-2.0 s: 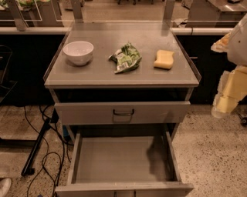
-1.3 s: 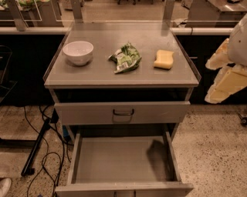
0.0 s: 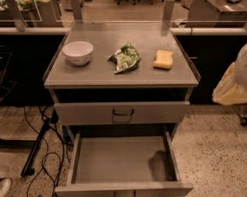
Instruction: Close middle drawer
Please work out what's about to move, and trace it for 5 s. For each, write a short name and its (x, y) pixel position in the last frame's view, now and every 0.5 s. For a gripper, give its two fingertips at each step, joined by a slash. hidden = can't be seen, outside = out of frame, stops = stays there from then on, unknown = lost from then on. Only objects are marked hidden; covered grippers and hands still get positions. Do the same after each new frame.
robot gripper with yellow fingers: (213, 96)/(215, 101) (221, 134)/(223, 140) (223, 156)/(224, 162) (220, 168)/(221, 173) (208, 179)/(208, 185) (189, 190)/(190, 194) (183, 193)/(184, 195) outside outside outside outside

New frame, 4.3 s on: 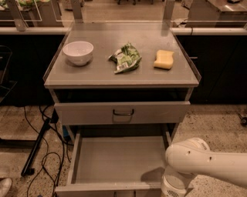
grey drawer with black handle: (123, 162) (123, 162) (123, 162) (123, 162) (123, 162) (123, 162) (123, 161) (123, 156) (123, 151) stops
robot gripper with yellow fingers: outside outside outside (152, 193)/(152, 195) (152, 193)/(152, 195) (152, 192)/(152, 195) (152, 192)/(151, 195) (152, 182)/(148, 195) (152, 176)/(146, 195) (152, 179)/(148, 195) (152, 186)/(150, 195)

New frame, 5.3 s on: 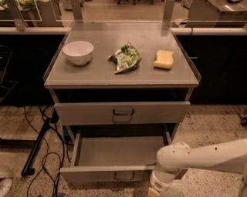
grey drawer with black handle: (123, 151) (123, 151) (123, 151) (123, 151) (123, 151) (123, 149) (123, 143) stops
robot gripper with yellow fingers: (151, 184)/(149, 194) (149, 179)/(147, 189) (148, 176)/(146, 185) (148, 175)/(146, 183) (148, 175)/(146, 183) (149, 170)/(144, 189) (151, 162)/(140, 195) (149, 167)/(143, 190) (148, 173)/(146, 180) (147, 170)/(146, 176) (147, 166)/(146, 172)

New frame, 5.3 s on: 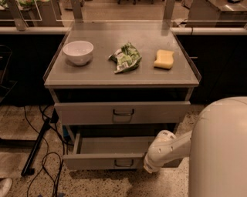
grey drawer with black handle: (123, 143) (123, 142) (123, 142) (123, 141) (123, 138) (123, 136) stops
robot gripper with yellow fingers: (147, 164)/(146, 169) (147, 162)/(145, 168) (146, 161)/(145, 167) (147, 159)/(143, 169) (148, 155)/(139, 176) (148, 153)/(138, 179) (147, 157)/(142, 171) (145, 157)/(143, 160) (142, 151)/(141, 155) (142, 151)/(141, 155) (143, 149)/(139, 158)

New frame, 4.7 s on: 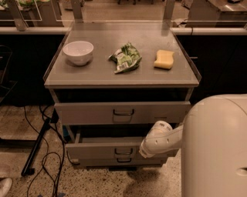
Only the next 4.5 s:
grey drawer with black handle: (123, 135) (123, 135) (123, 133) (123, 132) (123, 130) stops
robot gripper with yellow fingers: (142, 150)/(141, 155) (144, 148)/(138, 160) (144, 146)/(137, 161) (145, 145)/(137, 160) (145, 143)/(138, 160) (144, 147)/(142, 153) (144, 142)/(143, 145) (143, 139)/(142, 143) (146, 143)/(145, 147) (150, 147)/(149, 150)

